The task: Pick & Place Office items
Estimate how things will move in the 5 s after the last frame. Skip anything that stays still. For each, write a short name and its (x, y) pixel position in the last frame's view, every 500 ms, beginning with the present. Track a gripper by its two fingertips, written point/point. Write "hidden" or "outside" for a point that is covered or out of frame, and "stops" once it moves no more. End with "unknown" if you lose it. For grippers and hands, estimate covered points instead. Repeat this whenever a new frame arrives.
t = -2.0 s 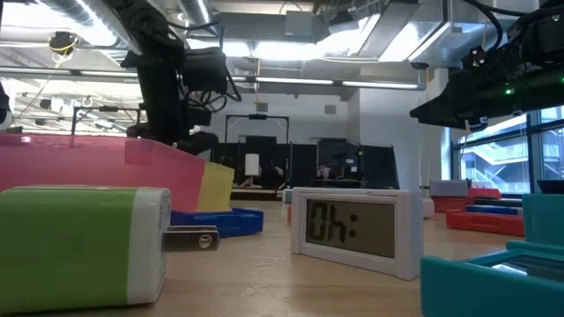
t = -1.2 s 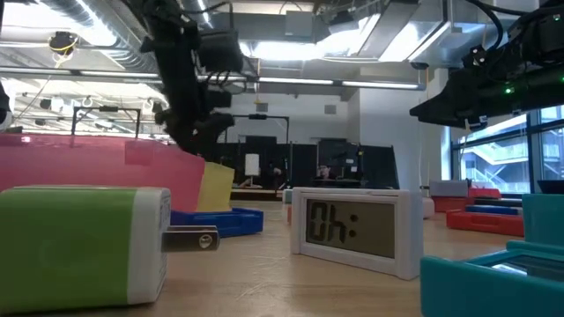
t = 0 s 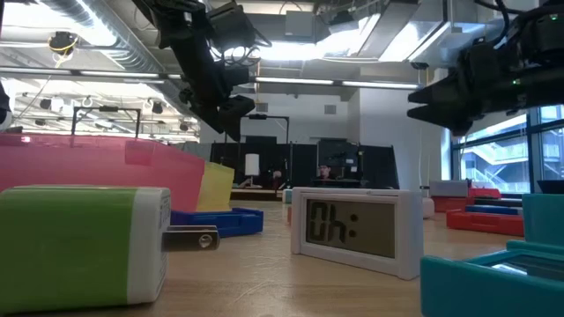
pale pink eraser: (424, 208) (424, 208) (424, 208) (422, 208) (396, 196) (360, 162) (329, 120) (308, 93) (304, 87) (299, 86) (235, 114)
robot's left gripper: (222, 132)/(238, 140) (224, 135)/(240, 141) (232, 141)/(247, 144) (233, 141)/(247, 144) (232, 140)/(247, 143) (261, 130)/(277, 125) (294, 100)/(307, 85) (294, 97)/(309, 81) (300, 90)/(310, 76) (301, 88)/(308, 79) (245, 112)/(253, 107)
robot's right gripper: (407, 100)/(406, 114) (413, 140)/(399, 150) (412, 180)/(395, 181) (416, 207)/(396, 207) (398, 211)/(386, 210) (327, 149)/(327, 143) (304, 107)/(305, 99) (298, 94)/(299, 84) (296, 90)/(298, 79) (297, 92)/(300, 78) (315, 121)/(322, 107)

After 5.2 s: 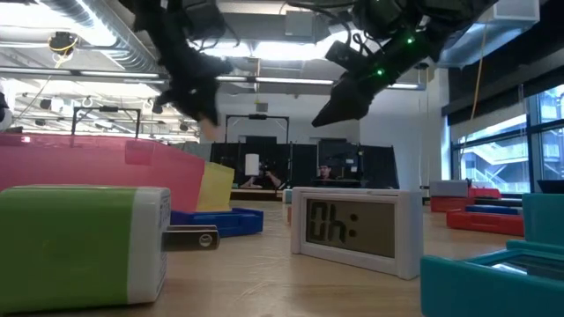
robot's left gripper: (206, 129)/(215, 127) (128, 153)/(137, 156) (107, 166)/(115, 170) (113, 175)/(122, 178) (115, 178)/(125, 182) (139, 159)/(153, 163) (182, 127)/(194, 128) (183, 127)/(195, 128) stops
robot's right gripper: (313, 125)/(320, 117) (311, 123)/(317, 119) (310, 122)/(318, 119) (314, 128)/(322, 126) (314, 128)/(322, 126) (311, 120)/(324, 117) (298, 145)/(310, 150) (285, 175)/(295, 176) (287, 188)/(294, 185) (291, 195)/(296, 191) (289, 196)/(291, 192)

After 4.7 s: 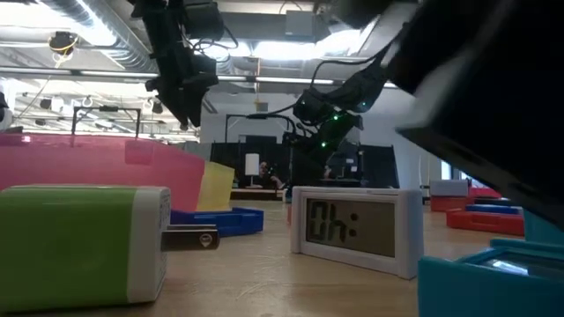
small white and teal item: (289, 196) (289, 196) (286, 180) (274, 159) (284, 148) (293, 134) (287, 118) (282, 109) (279, 105) (278, 104) (239, 141)
robot's left gripper: (186, 125)/(197, 127) (186, 125)/(197, 127) (191, 125)/(202, 125) (236, 107)/(248, 99) (244, 120)/(256, 112) (270, 109)/(283, 96) (271, 113)/(286, 102) (277, 112)/(291, 99) (282, 109)/(290, 100) (281, 109)/(290, 100) (237, 145)/(246, 140)
robot's right gripper: (287, 196)/(291, 191) (289, 196)/(290, 194) (287, 179)/(288, 177) (274, 150)/(275, 148) (279, 147)/(279, 144) (292, 127)/(294, 122) (289, 120)/(290, 113) (283, 109)/(284, 101) (282, 105)/(283, 97) (282, 112)/(285, 99) (320, 163)/(321, 148)

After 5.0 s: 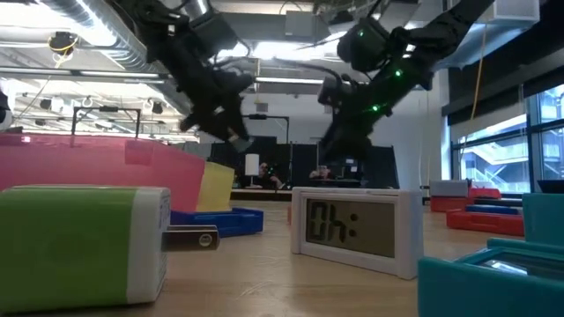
robot's left gripper: (237, 145)/(246, 140) (167, 167)/(176, 165) (139, 168)/(148, 169) (133, 181)/(141, 183) (128, 178)/(139, 182) (162, 145)/(172, 149) (171, 139)/(180, 144) (171, 137)/(180, 142) (175, 137)/(182, 143) (180, 137)/(189, 143) (180, 137)/(189, 143)
robot's right gripper: (320, 163)/(321, 148) (334, 179)/(334, 167) (332, 178)/(334, 167) (332, 177)/(335, 167) (332, 177)/(335, 167) (373, 177)/(371, 163) (395, 190)/(394, 184) (398, 152)/(402, 148) (434, 155)/(441, 159) (437, 171)/(446, 172) (444, 190)/(451, 188)

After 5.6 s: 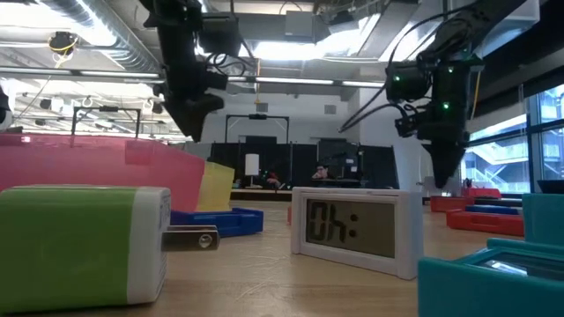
light gray box: (441, 185) (360, 137) (329, 97) (318, 75) (308, 68) (299, 71) (290, 73) (293, 78) (281, 88) (219, 114) hidden
robot's left gripper: (189, 136)/(198, 141) (264, 115)/(273, 109) (285, 87)/(295, 81) (295, 71)/(310, 51) (300, 70)/(315, 46) (301, 76)/(313, 57) (297, 83)/(307, 70) (299, 82)/(306, 73) (284, 92)/(291, 84) (188, 125)/(196, 123) (131, 157)/(139, 159)
robot's right gripper: (439, 187)/(442, 186) (356, 142)/(360, 139) (325, 101)/(328, 91) (315, 81)/(317, 68) (308, 69)/(310, 55) (309, 80)/(312, 66) (297, 85)/(301, 71) (294, 86)/(299, 70) (321, 108)/(323, 92) (352, 134)/(354, 128) (377, 147)/(378, 141)

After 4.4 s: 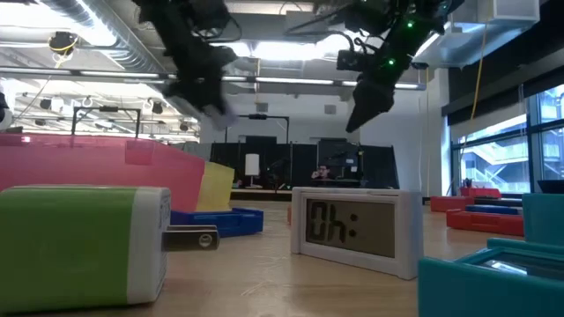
small white and yellow item: hidden hidden hidden hidden hidden hidden hidden (341, 145) (320, 119) (303, 99) (303, 100)
robot's left gripper: (213, 119)/(221, 115) (134, 153)/(142, 154) (128, 166)/(136, 169) (137, 152)/(148, 156) (157, 134)/(168, 136) (161, 132)/(171, 135) (184, 130)/(195, 130) (254, 94)/(266, 80) (276, 100)/(294, 77) (300, 107)/(317, 78) (304, 110)/(318, 87)
robot's right gripper: (348, 132)/(351, 124) (375, 145)/(377, 139) (392, 172)/(394, 163) (387, 173)/(392, 168) (399, 191)/(395, 187) (410, 214)/(404, 209) (393, 197)/(392, 195) (322, 143)/(322, 140) (295, 108)/(297, 105) (302, 111)/(305, 106) (301, 112)/(304, 107)

